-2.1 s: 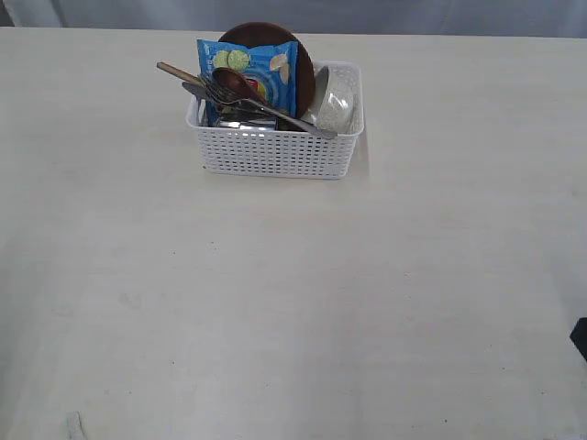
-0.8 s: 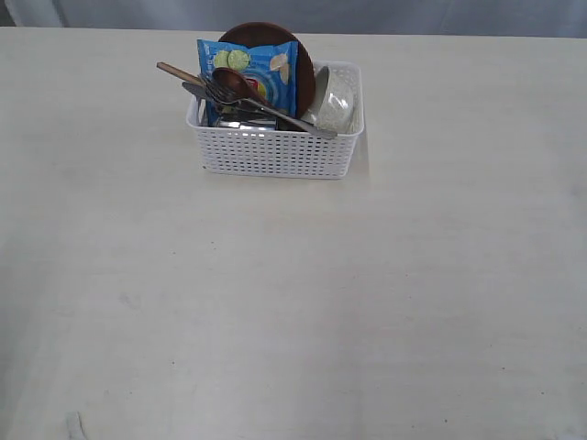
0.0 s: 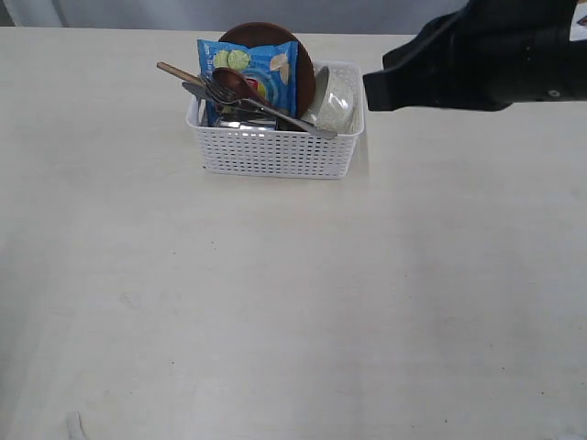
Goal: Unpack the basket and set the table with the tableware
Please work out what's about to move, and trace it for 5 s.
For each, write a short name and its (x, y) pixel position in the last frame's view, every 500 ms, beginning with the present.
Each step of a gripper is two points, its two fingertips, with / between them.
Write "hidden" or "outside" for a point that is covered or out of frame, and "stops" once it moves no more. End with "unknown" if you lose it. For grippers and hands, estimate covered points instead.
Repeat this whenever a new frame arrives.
silver fork: (266, 108) (266, 108) (266, 108) (266, 108) (266, 108) (266, 108) (265, 97) (255, 69) (212, 60) (160, 108) (147, 185)
robot's right gripper: (392, 60)/(393, 60) (346, 50)/(347, 49) (312, 63)/(313, 63) (256, 82)/(278, 70) (257, 107)/(278, 97) (253, 117)/(273, 109) (259, 114)/(262, 113) (244, 83)/(247, 82) (210, 39)/(214, 38) (132, 143)/(137, 141) (139, 207)/(144, 207)

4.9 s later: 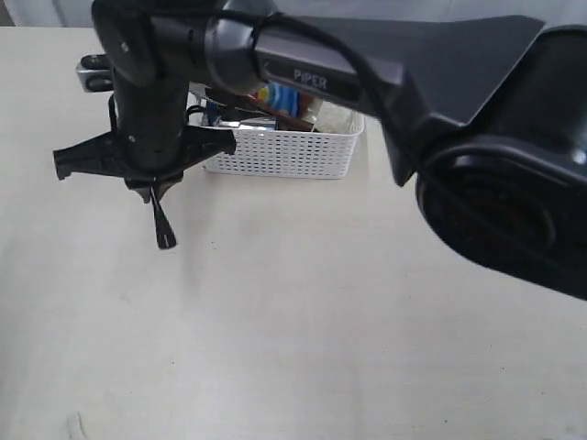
silver fork: (150, 178) (134, 215) (145, 221) (137, 219) (152, 221) (169, 220) (178, 222) (176, 230) stops
robot's right gripper: (145, 199)/(149, 198) (134, 218)/(138, 217) (147, 228)/(151, 226) (141, 225)/(145, 224) (158, 232)/(162, 232) (170, 223)/(174, 224) (179, 223)/(183, 223) (165, 221)/(192, 223) (117, 117)/(153, 115) (242, 52)/(269, 37) (238, 83)/(258, 67)

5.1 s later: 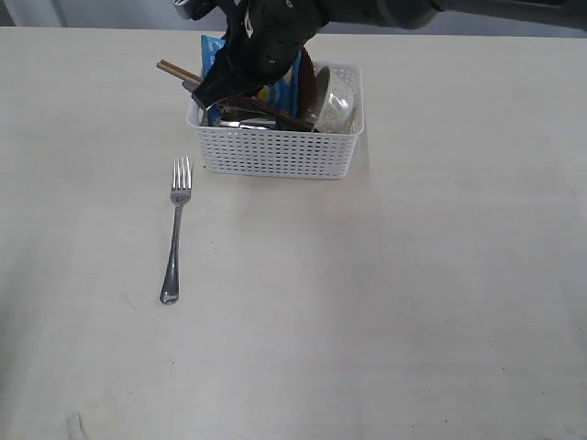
dark red wooden spoon: (260, 104) (260, 104) (265, 86) (340, 35) (446, 73) (468, 176) (470, 199) (471, 205) stops
white perforated basket: (276, 125) (276, 125) (275, 130) (272, 138) stops
pale speckled bowl: (330, 103) (330, 103) (329, 113) (328, 128) stops
steel cup: (246, 126) (246, 126) (242, 130) (237, 136) stops
robot's right gripper: (232, 85)/(255, 66) (222, 85)/(249, 64) (236, 77)/(238, 75) outside (465, 44)/(468, 44) (475, 133)/(478, 133) (474, 152)/(483, 153) (472, 99)/(501, 102) (350, 35)/(379, 34) (320, 60)/(347, 53) (351, 78)/(364, 74)

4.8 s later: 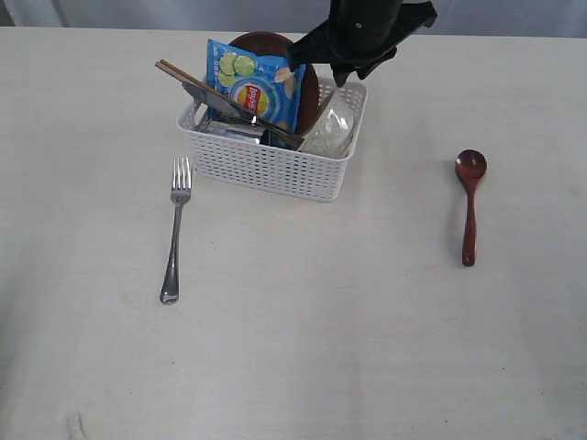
wooden chopstick: (232, 102) (232, 102) (238, 101) (291, 93) (291, 93) (291, 92) (291, 92) (291, 93) (288, 83) (286, 71) (284, 88)
wooden chopstick: (227, 104) (227, 104) (234, 104) (287, 96) (287, 96) (288, 95) (288, 94) (288, 94) (283, 97) (279, 99) (279, 102)
silver table knife: (243, 114) (243, 114) (249, 113) (301, 104) (301, 104) (301, 104) (301, 104) (301, 104) (299, 96) (298, 85) (296, 98)
white perforated basket: (272, 138) (272, 138) (278, 137) (330, 128) (330, 128) (330, 128) (330, 128) (330, 128) (325, 134) (320, 138) (321, 138)
blue chip bag: (254, 91) (254, 91) (260, 89) (311, 82) (311, 82) (311, 82) (311, 82) (311, 82) (309, 88) (307, 93) (308, 94)
brown round plate: (268, 83) (268, 83) (273, 82) (324, 75) (324, 75) (324, 75) (324, 75) (324, 75) (323, 80) (322, 84) (323, 85)
pale speckled bowl: (328, 128) (328, 128) (335, 126) (385, 116) (385, 116) (385, 116) (385, 116) (385, 116) (376, 127) (369, 137) (369, 137)
steel cup: (237, 136) (237, 136) (243, 135) (293, 125) (293, 125) (293, 125) (293, 125) (293, 125) (286, 127) (280, 129) (280, 129)
robot's right gripper: (338, 81)/(359, 74) (358, 83)/(371, 79) (365, 97)/(378, 94) (406, 69)/(419, 68) (284, 47)/(303, 40) (267, 108)/(288, 94) (273, 77)/(278, 73) (262, 104)/(287, 87) (273, 91)/(277, 89) (269, 58)/(274, 55) (270, 87)/(274, 85)

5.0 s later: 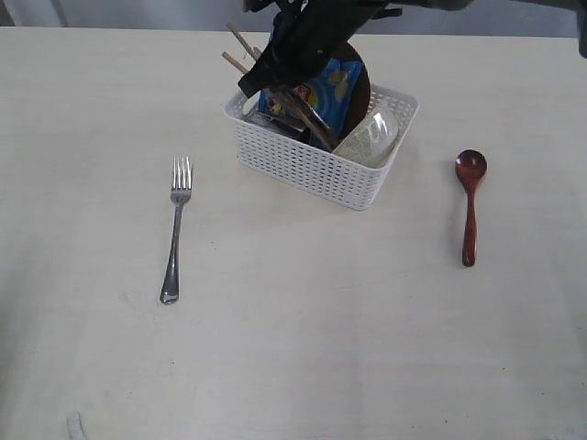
wooden chopstick: (284, 88) (283, 93) (282, 100) (280, 99) (280, 99) (279, 98) (279, 98) (279, 98) (280, 99) (284, 98) (282, 85)
wooden chopstick: (279, 102) (279, 102) (277, 104) (276, 104) (276, 103) (276, 102) (276, 102) (276, 102) (277, 102) (281, 99) (280, 86)
pale speckled bowl: (369, 137) (369, 137) (369, 137) (369, 137) (369, 137) (369, 137) (369, 137) (369, 137) (369, 137) (363, 139) (351, 142)
robot's right gripper: (270, 87)/(274, 85) (268, 88)/(272, 86) (261, 108)/(278, 98) (258, 93)/(274, 83) (253, 77)/(270, 69) (253, 85)/(266, 78) (260, 80)/(260, 80) (257, 54)/(257, 54) (249, 87)/(270, 76) (255, 101)/(268, 95) (259, 83)/(265, 80)

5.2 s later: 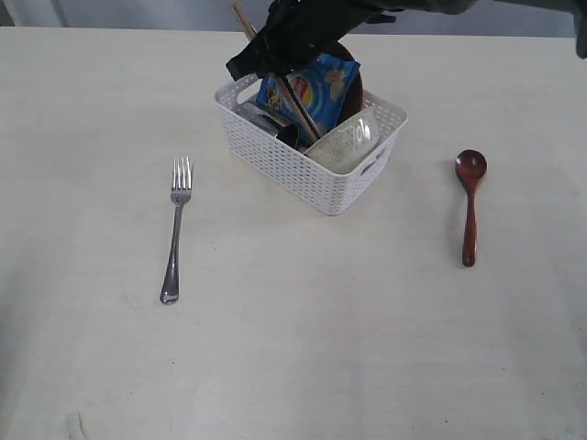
wooden chopstick: (280, 77) (304, 40) (445, 16) (486, 112) (516, 191) (504, 209) (495, 223) stops
wooden chopstick: (277, 79) (300, 38) (443, 7) (486, 100) (517, 177) (504, 194) (493, 207) stops
silver table knife: (290, 92) (314, 53) (450, 16) (492, 114) (524, 195) (515, 208) (507, 219) (509, 219) (515, 220) (520, 220) (536, 162)
robot's right gripper: (257, 71)/(263, 68) outside outside (500, 118)/(508, 120) (504, 156)/(513, 158) (484, 172)/(508, 177) (493, 178)/(519, 183) (503, 189)/(530, 193) (504, 217)/(531, 221) (513, 215)/(523, 217) (509, 129)/(520, 130)

